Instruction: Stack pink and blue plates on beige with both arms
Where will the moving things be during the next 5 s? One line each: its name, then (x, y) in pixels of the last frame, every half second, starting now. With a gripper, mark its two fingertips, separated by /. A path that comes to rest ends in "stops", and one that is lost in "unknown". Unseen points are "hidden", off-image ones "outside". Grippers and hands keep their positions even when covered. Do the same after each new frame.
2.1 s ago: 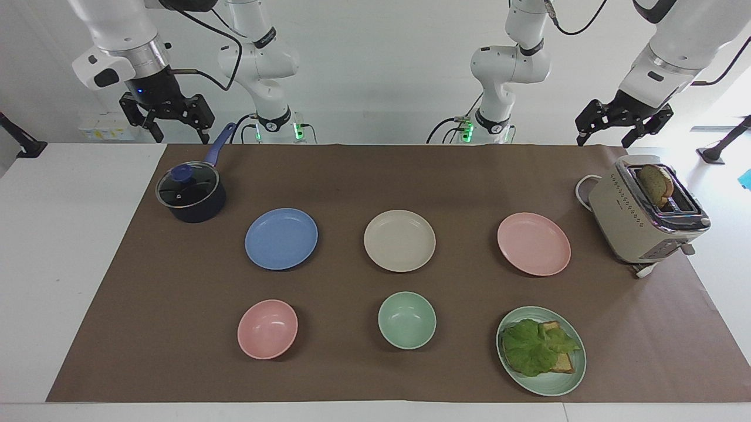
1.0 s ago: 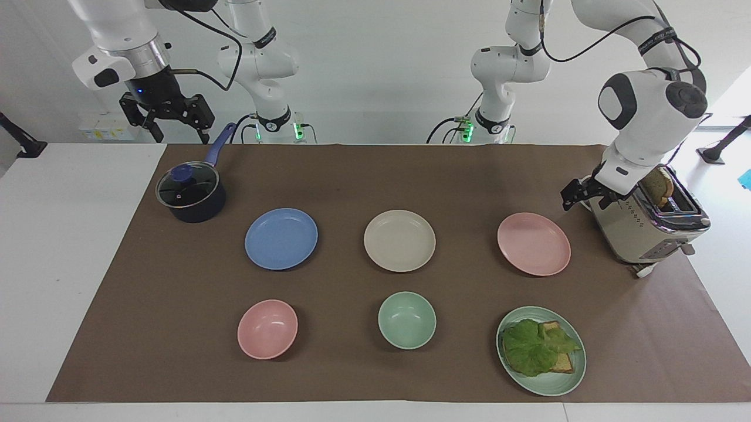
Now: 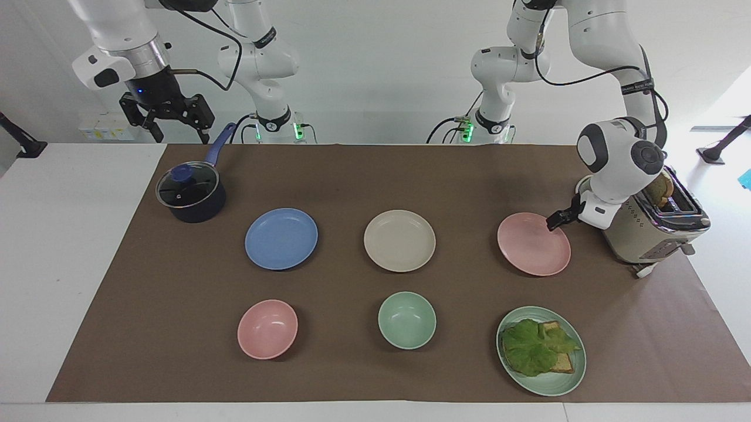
pink plate: (534, 244) (534, 244) (535, 243) (526, 235) (493, 227) (427, 227) (405, 234) (404, 241) stops
robot's left gripper: (552, 228)/(578, 220) (553, 226)/(565, 221) (555, 225)/(556, 224) (559, 217)/(560, 216) (525, 214)/(526, 214) (458, 213)/(459, 212) (435, 223)/(436, 222) (435, 229)/(437, 229) (428, 232)/(450, 226) (477, 230)/(506, 224) (554, 195)/(589, 191)
robot's right gripper: (161, 139)/(204, 141) (161, 139)/(204, 141) (161, 139)/(204, 141) (161, 139)/(204, 141) (161, 139)/(204, 141) (161, 139)/(204, 141) (161, 139)/(204, 141) (161, 139)/(204, 141) (162, 139)/(204, 141) (172, 169)/(213, 171) (213, 217)/(247, 217)

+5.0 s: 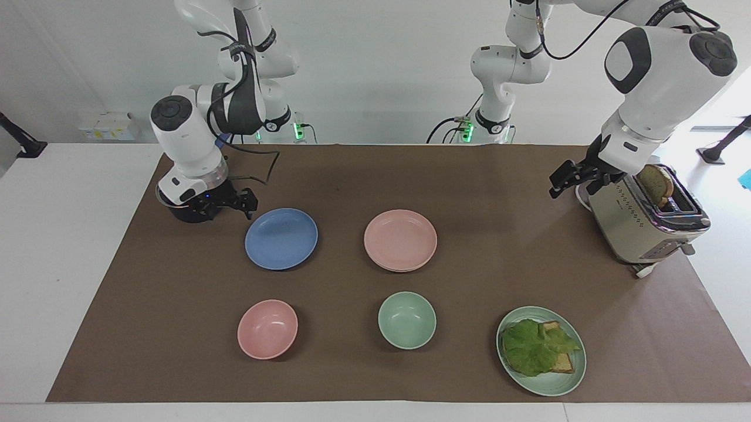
blue plate: (282, 238) (282, 238) (281, 238) (280, 235) (270, 230) (275, 228) (335, 220) (390, 225) (403, 232) (405, 234) (399, 238)
robot's left gripper: (557, 193)/(592, 189) (573, 159)/(613, 158) stops
robot's right gripper: (215, 218)/(250, 218) (228, 232)/(260, 230) (238, 237)/(258, 234) (244, 236)/(247, 235) (231, 228)/(233, 228) (232, 224)/(234, 224) (296, 215)/(297, 215) (352, 221)/(354, 221) (367, 229)/(369, 229) (371, 231)/(373, 231) (364, 236)/(365, 235)

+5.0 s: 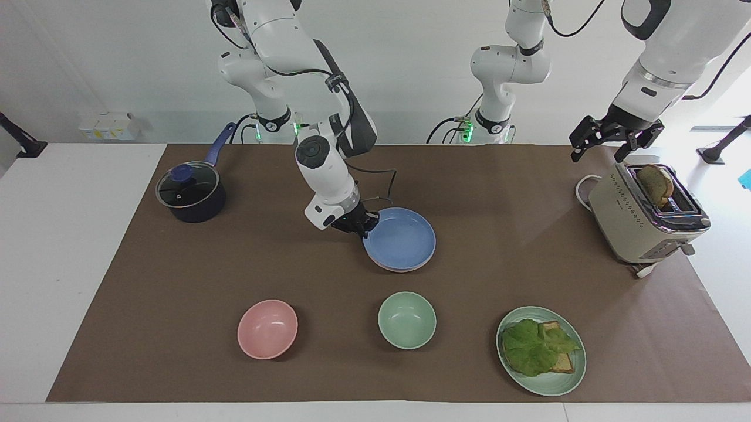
robot's right gripper: (363, 236)/(365, 236) (355, 237)/(373, 235) (298, 220)/(333, 218) (240, 191)/(275, 194) (198, 171)/(235, 174) (177, 154)/(217, 155) (163, 135)/(207, 135) stops

